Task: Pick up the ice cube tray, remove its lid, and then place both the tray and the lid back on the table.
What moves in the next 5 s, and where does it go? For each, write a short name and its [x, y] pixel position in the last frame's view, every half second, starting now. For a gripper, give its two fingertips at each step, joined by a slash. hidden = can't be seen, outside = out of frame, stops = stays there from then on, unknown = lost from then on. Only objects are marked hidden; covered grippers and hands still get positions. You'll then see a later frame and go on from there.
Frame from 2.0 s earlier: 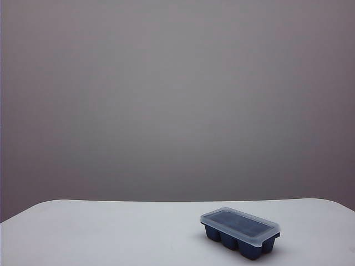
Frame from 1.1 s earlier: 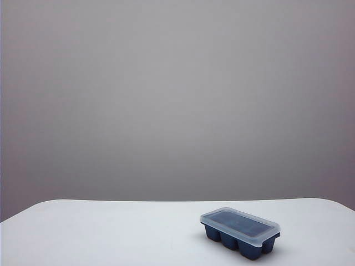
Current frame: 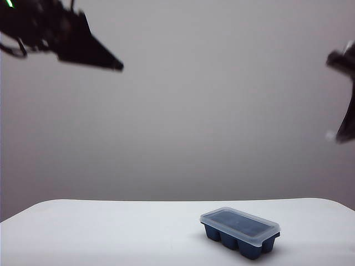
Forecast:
dark blue ice cube tray: [240, 234] [240, 234] [240, 234] [229, 232] [228, 232] [228, 232] [228, 232] [227, 229] [199, 201] [171, 105] [143, 92]
clear plastic lid: [240, 226] [240, 226] [240, 226] [228, 223] [228, 223] [228, 223] [228, 223] [227, 220] [198, 193] [173, 95] [144, 80]
robot's left gripper: [121, 66]/[122, 66] [135, 101]/[137, 105] [135, 100]/[138, 103] [136, 99]/[138, 103] [136, 99]/[138, 103] [135, 99]/[138, 103] [135, 99]/[138, 103] [136, 99]/[138, 103] [134, 96]/[140, 105] [134, 90]/[133, 96] [139, 86]/[132, 80]
robot's right gripper: [338, 137]/[338, 137] [300, 216]/[310, 227] [275, 216]/[287, 237] [256, 214]/[268, 234] [257, 201]/[268, 220] [264, 221]/[275, 237] [255, 225]/[267, 240] [248, 231]/[255, 239] [234, 211]/[235, 214] [212, 107]/[212, 110] [182, 99]/[182, 103]

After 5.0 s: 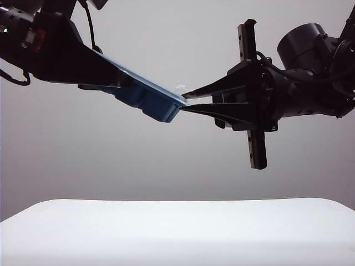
dark blue ice cube tray: [140, 90] [137, 83] [133, 72] [132, 69] [132, 66] [131, 62] [131, 61] [133, 56] [136, 50] [136, 49] [135, 53]
clear plastic lid: [141, 79] [139, 72] [135, 59] [136, 57] [136, 55] [135, 51] [135, 51] [138, 45] [141, 39] [141, 37] [140, 41]
robot's left gripper: [139, 86]/[131, 80] [147, 88]/[136, 77] [145, 92]/[141, 87] [146, 88]/[142, 82] [147, 83]/[143, 78] [140, 80]/[140, 79] [141, 77]/[142, 76] [143, 82]/[144, 81] [149, 63]/[152, 57] [148, 64]/[152, 57] [146, 71]/[148, 67]
robot's right gripper: [182, 99]/[182, 102] [180, 94]/[181, 97] [176, 79]/[176, 82] [176, 79]/[176, 82] [176, 80]/[177, 83] [196, 76]/[197, 98] [181, 68]/[182, 89] [179, 64]/[179, 69] [180, 61]/[180, 65] [180, 62]/[180, 65] [180, 65]/[180, 68]

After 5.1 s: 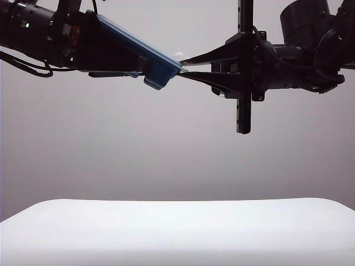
dark blue ice cube tray: [135, 54] [137, 53] [135, 54] [133, 56] [132, 60] [133, 61] [133, 60] [134, 58] [133, 61] [133, 67] [133, 65]
clear plastic lid: [140, 42] [142, 41] [140, 43] [138, 46] [138, 52] [138, 52] [138, 51] [139, 48] [140, 49] [146, 47] [197, 198]
robot's left gripper: [145, 72]/[148, 68] [145, 75]/[147, 73] [147, 68]/[151, 61] [143, 60]/[150, 58] [141, 77]/[146, 76] [142, 77]/[147, 76] [142, 75]/[147, 75] [144, 73]/[148, 73] [143, 73]/[148, 72] [142, 84]/[146, 82] [142, 83]/[145, 82]
robot's right gripper: [180, 65]/[180, 69] [186, 65]/[186, 69] [180, 65]/[181, 79] [186, 68]/[187, 93] [186, 69]/[187, 87] [180, 61]/[180, 77] [180, 67]/[181, 83] [180, 73]/[181, 81] [183, 72]/[183, 72] [185, 53]/[185, 54] [190, 57]/[190, 57]

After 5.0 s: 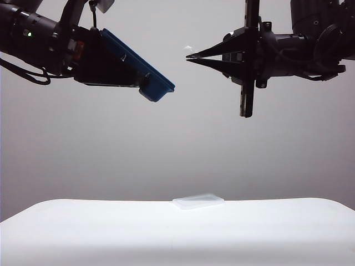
dark blue ice cube tray: [133, 65] [122, 85] [122, 130] [132, 197] [125, 228] [129, 233] stops
robot's left gripper: [142, 83]/[145, 82] [123, 99]/[131, 103] [117, 150]/[126, 157] [145, 199]/[149, 208] [142, 190]/[152, 199] [75, 128]/[100, 139] [1, 55]/[40, 67] outside outside outside outside
robot's right gripper: [191, 57]/[191, 57] [227, 96]/[227, 96] [238, 145]/[239, 145] [238, 147]/[238, 147] [238, 149]/[238, 150] [262, 143]/[262, 143] [294, 25]/[294, 25] outside outside outside outside

